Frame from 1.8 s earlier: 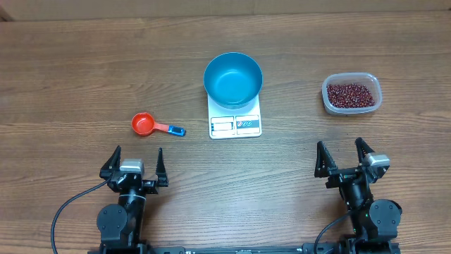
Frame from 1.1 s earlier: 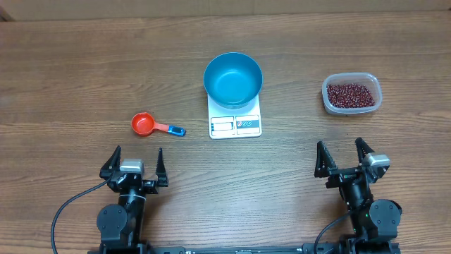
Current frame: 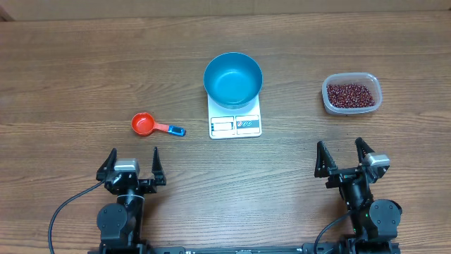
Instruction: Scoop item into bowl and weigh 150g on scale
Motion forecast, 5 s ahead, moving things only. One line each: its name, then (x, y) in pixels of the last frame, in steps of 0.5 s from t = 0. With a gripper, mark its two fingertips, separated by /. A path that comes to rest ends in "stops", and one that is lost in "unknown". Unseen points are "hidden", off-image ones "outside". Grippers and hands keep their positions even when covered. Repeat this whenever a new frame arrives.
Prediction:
red measuring scoop with blue handle: (156, 126) (156, 126) (156, 126) (156, 126) (156, 126) (156, 126) (156, 126) (156, 123) (159, 123) (158, 124) (162, 132)
robot's left gripper: (117, 151)/(155, 149) (105, 160)/(145, 154) (95, 161)/(136, 152) (91, 149)/(134, 140) (129, 132)/(165, 132) (119, 148)/(139, 126) (130, 142)/(140, 122) (140, 132)/(142, 126) (145, 128)/(145, 127) (141, 125)/(141, 125) (146, 133)/(146, 133)

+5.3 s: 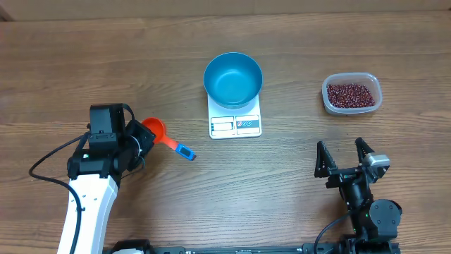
red measuring scoop with blue handle: (166, 138) (170, 141) (173, 145) (175, 148) (177, 150) (179, 152) (191, 152) (202, 151) (209, 152) (212, 153) (215, 153)
robot's left gripper: (149, 138)/(149, 138) (156, 139)/(156, 139) (159, 147)/(159, 147) (159, 148)/(159, 148) (159, 152)/(159, 152) (164, 160)/(164, 159) (176, 164)/(176, 164) (186, 162)/(186, 162) (194, 162)/(194, 162) (197, 163)/(197, 163) (199, 163)/(199, 163)
robot's right gripper: (322, 142)/(357, 139) (302, 155)/(328, 142) (291, 169)/(306, 154) (299, 159)/(316, 153) (290, 148)/(304, 146) (274, 149)/(287, 150) (229, 158)/(245, 158) (212, 162)/(224, 162) (214, 158)/(225, 158) stops

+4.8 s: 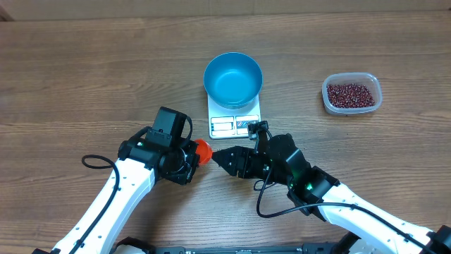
red measuring scoop with blue handle: (214, 153) (218, 154) (218, 154) (218, 154) (218, 154) (218, 154) (218, 154) (218, 154) (217, 155) (240, 155) (276, 150)
robot's left gripper: (198, 163)/(198, 163) (202, 163)/(202, 163) (202, 163)/(202, 163) (202, 163)/(202, 163) (202, 163)/(202, 163) (202, 163)/(202, 163) (202, 163)/(203, 163) (203, 163)/(203, 163) (203, 168)/(207, 161) (197, 179)/(214, 151) (197, 176)/(210, 153)
robot's right gripper: (215, 156)/(224, 157) (217, 156)/(223, 157) (219, 156)/(221, 156) (219, 157)/(221, 157) (220, 157)/(221, 157) (219, 158)/(221, 158) (219, 158)/(221, 158) (219, 158)/(220, 158) (220, 159)/(220, 159) (236, 158)/(236, 158) (283, 153)/(283, 153)

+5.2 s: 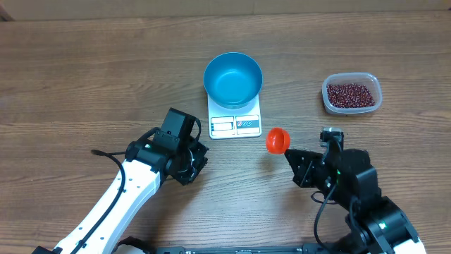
red measuring scoop with blue handle: (289, 148) (293, 149) (300, 148) (302, 147) stops
robot's left gripper: (204, 163)/(205, 161) (233, 140)/(233, 140) (249, 122)/(249, 122) (254, 126)/(254, 126) (255, 129)/(255, 129) (253, 128)/(254, 128) (251, 125)/(252, 125) (245, 121)/(245, 121) stops
robot's right gripper: (288, 153)/(288, 153) (292, 153)/(292, 153) (299, 151)/(299, 151) (300, 151)/(300, 151) stops

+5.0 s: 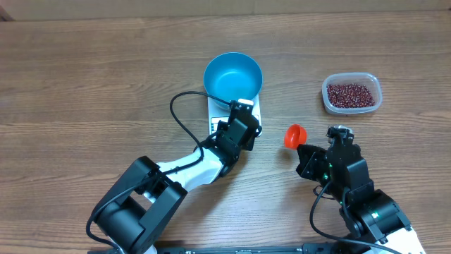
robot's left gripper: (242, 122)/(242, 122) (243, 122)/(243, 122) (243, 122)/(243, 122) (241, 121)/(241, 121) (241, 121)/(241, 121) (241, 122)/(241, 122) (240, 122)/(241, 122) (243, 120)/(243, 120) (242, 122)/(242, 122) (241, 123)/(241, 123) (259, 133)/(260, 134)

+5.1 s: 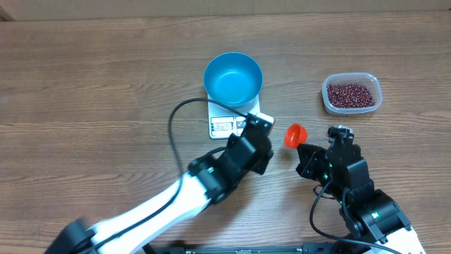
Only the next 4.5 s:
red measuring scoop with blue handle: (304, 145) (302, 134) (300, 131) (297, 131) (294, 138) (307, 142) (306, 148) (304, 149) (304, 147) (303, 145)
robot's left gripper: (259, 138)/(263, 140) (206, 151)/(239, 172) (195, 146)/(231, 168) (169, 134)/(204, 159) (173, 135)/(203, 164) (170, 128)/(197, 157) (172, 123)/(199, 152) (172, 123)/(199, 152) (172, 118)/(199, 147) (173, 117)/(200, 146)
robot's right gripper: (302, 147)/(302, 147) (300, 137)/(300, 137) (298, 133)/(298, 133) (297, 132)/(297, 132) (292, 142)/(292, 142) (306, 145)/(306, 145) (302, 152)/(302, 152) (302, 153)/(302, 153) (302, 151)/(302, 151) (301, 149)/(301, 149)

